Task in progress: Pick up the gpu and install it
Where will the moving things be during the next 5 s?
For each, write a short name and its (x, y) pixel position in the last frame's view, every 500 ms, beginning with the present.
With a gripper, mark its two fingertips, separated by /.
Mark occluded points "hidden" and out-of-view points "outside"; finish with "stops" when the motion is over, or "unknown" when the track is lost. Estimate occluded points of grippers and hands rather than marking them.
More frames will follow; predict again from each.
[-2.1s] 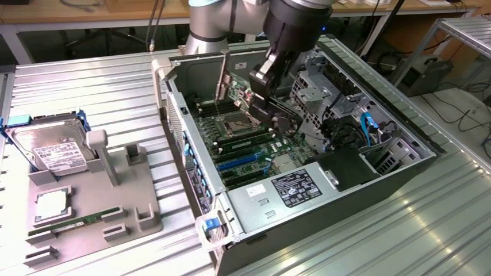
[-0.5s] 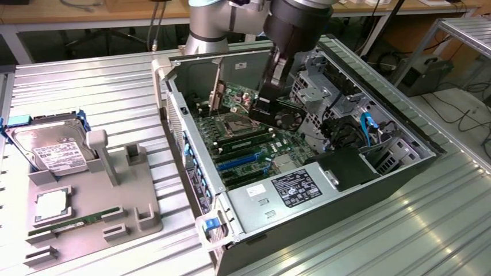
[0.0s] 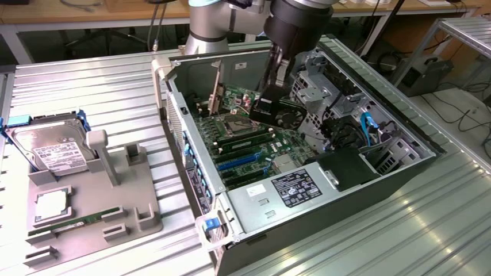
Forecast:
graphics card with black fan: (258, 107) (258, 107) (258, 108) (257, 110) (257, 114) (256, 120) (254, 124) (253, 127) (251, 130) (250, 134) (248, 137)
gripper: (264, 102)/(263, 108) (264, 102)/(264, 109) (264, 103)/(266, 110) (265, 104)/(267, 111) (264, 106)/(268, 113) (263, 111)/(267, 118) (259, 115)/(263, 122) (257, 119)/(262, 126) (254, 124)/(258, 130) (250, 128)/(254, 135) (249, 132)/(253, 138)

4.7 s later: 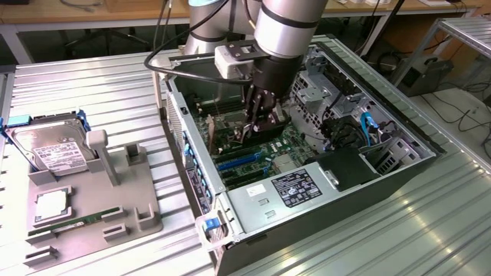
graphics card with black fan: (249, 135) (247, 138) (244, 142) (242, 144) (241, 146) (240, 146) stops
gripper: (250, 130)/(254, 136) (249, 133)/(252, 139) (245, 138)/(249, 144) (245, 140)/(248, 147) (242, 142)/(246, 148) (242, 142)/(246, 148) (240, 144)/(243, 150) (240, 145)/(243, 151) stops

